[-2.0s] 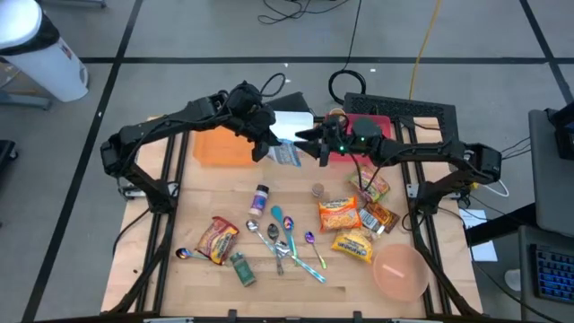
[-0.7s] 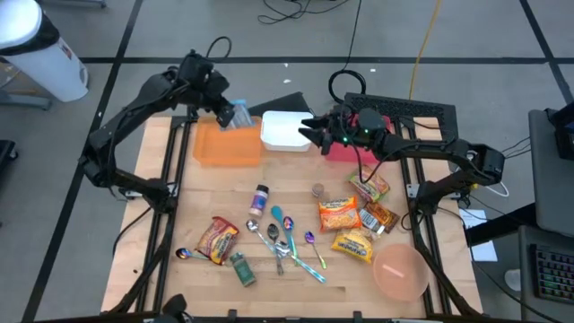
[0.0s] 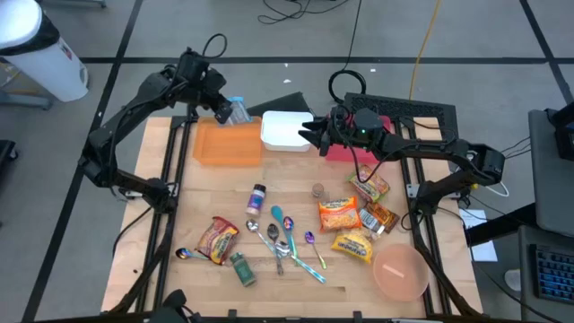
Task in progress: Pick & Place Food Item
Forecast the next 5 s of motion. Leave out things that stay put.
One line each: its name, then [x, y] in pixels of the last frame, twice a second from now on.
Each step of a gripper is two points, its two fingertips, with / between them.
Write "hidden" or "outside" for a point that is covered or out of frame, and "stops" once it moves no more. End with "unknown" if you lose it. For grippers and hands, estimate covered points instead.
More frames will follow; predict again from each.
blue and silver snack pouch: [235, 112] [246, 110] [261, 111] [272, 120] [275, 125] [272, 125] stops
robot's left gripper: [230, 104]/[231, 104] [241, 101]/[241, 101] [262, 100]/[262, 100] [273, 105]/[273, 105] [273, 108]/[273, 108] [267, 111]/[267, 111] [266, 111]/[266, 111] [265, 114]/[265, 114] stops
robot's right gripper: [299, 131]/[302, 125] [300, 133]/[304, 126] [314, 126]/[318, 116] [328, 132]/[332, 123] [336, 144]/[340, 135] stops

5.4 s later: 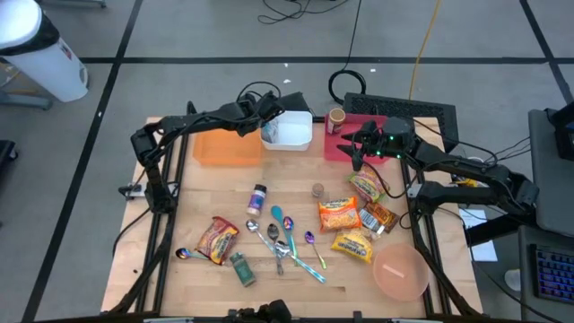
robot's left gripper: [262, 115]/[267, 112] [259, 111]/[265, 109] [249, 95]/[255, 97] [226, 122]/[230, 126] [217, 149]/[221, 155] [214, 175]/[216, 182] [193, 217]/[196, 224] [171, 245]/[173, 252] [190, 244]/[189, 252] [183, 247]/[182, 255] [188, 250]/[186, 258]
robot's right gripper: [337, 145]/[341, 137] [337, 145]/[341, 137] [337, 145]/[341, 137] [336, 144]/[340, 136] [324, 130]/[327, 127] [304, 159]/[306, 155] [300, 177]/[301, 171] [303, 216]/[301, 208] [300, 205]/[301, 197] [300, 196]/[302, 189] [300, 191]/[303, 185]

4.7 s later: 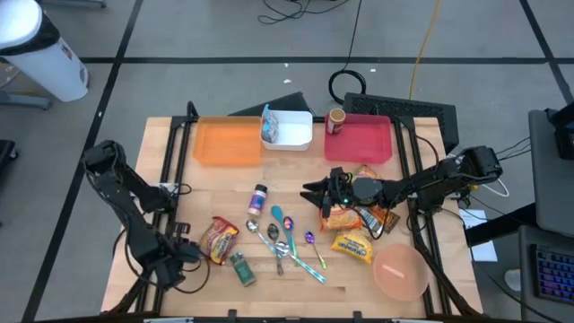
iridescent metal spoon: [196, 256] [196, 256] [196, 256] [197, 257] [203, 265] [210, 272] [232, 240] [255, 207] [252, 206] [260, 209] [268, 211]
robot's left gripper: [185, 248]/[183, 256] [191, 250]/[189, 258] [192, 250]/[190, 258] [189, 248]/[189, 252] [184, 261]/[184, 262] [196, 268]/[195, 268] [222, 232]/[222, 233] [245, 216]/[244, 216] [255, 225]/[255, 226] [265, 217]/[264, 217] [265, 216]/[265, 216]
robot's right gripper: [300, 193]/[303, 186] [300, 191]/[303, 185] [300, 191]/[303, 185] [300, 192]/[303, 185] [300, 192]/[303, 185] [300, 191]/[303, 185] [300, 190]/[301, 182] [281, 191]/[284, 177] [281, 191]/[283, 175] [276, 209]/[276, 194] [280, 208]/[280, 199]

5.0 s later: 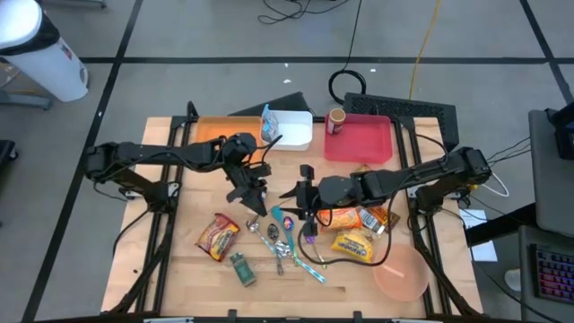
iridescent metal spoon: [268, 211] [268, 208] [267, 205] [270, 200] [272, 183] [266, 162] [266, 147] [275, 137] [315, 128] [323, 126] [329, 125]
robot's left gripper: [265, 216]/[265, 216] [266, 215]/[265, 215] [277, 201]/[274, 202] [267, 150]/[260, 151] [212, 104]/[206, 109] [194, 100]/[195, 105] [227, 113]/[228, 117] [273, 106]/[275, 110] [298, 97]/[301, 101] [312, 112]/[316, 120] [309, 116]/[313, 121]
robot's right gripper: [280, 208]/[280, 199] [281, 205]/[281, 205] [280, 204]/[280, 204] [281, 199]/[282, 199] [282, 193]/[282, 193] [280, 169]/[280, 169] [282, 152]/[282, 152] [291, 141]/[291, 141] [328, 133]/[328, 133] [339, 132]/[339, 132] [341, 131]/[341, 131]

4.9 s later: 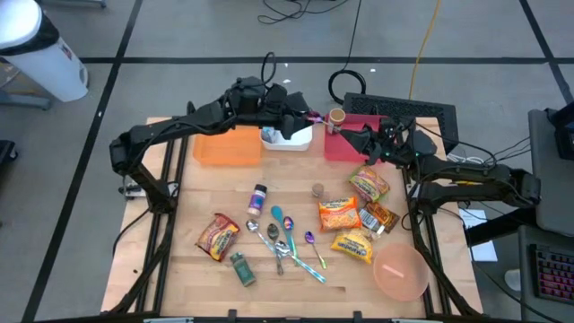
iridescent metal spoon: [329, 125] [329, 125] [328, 127] [314, 126] [271, 110] [248, 107] [239, 124] [230, 141] [232, 144] [237, 142] [239, 140]
robot's left gripper: [308, 116]/[314, 122] [311, 117]/[312, 119] [311, 117]/[311, 117] [295, 112]/[295, 113] [250, 98]/[250, 98] [231, 100]/[231, 101] [220, 129]/[221, 129] [213, 136]/[213, 136] [216, 138]/[217, 138] [221, 137]/[221, 137] [223, 138]/[223, 137]

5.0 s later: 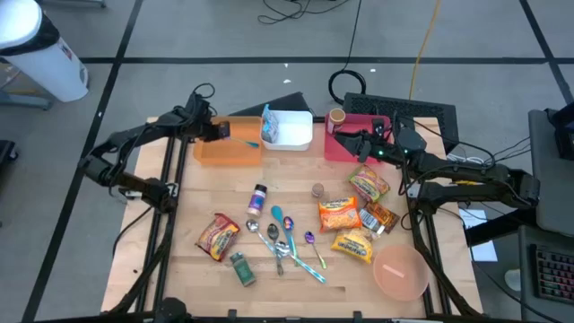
robot's left gripper: [223, 138]/[223, 137] [221, 138]/[222, 138] [219, 137]/[221, 137] [217, 137]/[220, 137] [216, 138]/[223, 137] [224, 125]/[230, 125] [207, 144]/[211, 146] [210, 180]/[213, 182] [220, 206]/[224, 212] [227, 212]/[229, 219] [221, 218]/[221, 225]
robot's right gripper: [335, 136]/[335, 133] [335, 136]/[335, 133] [334, 136]/[335, 134] [334, 136]/[335, 134] [334, 136]/[335, 134] [334, 137]/[335, 134] [332, 147]/[332, 143] [330, 159]/[329, 153] [329, 161]/[329, 155] stops

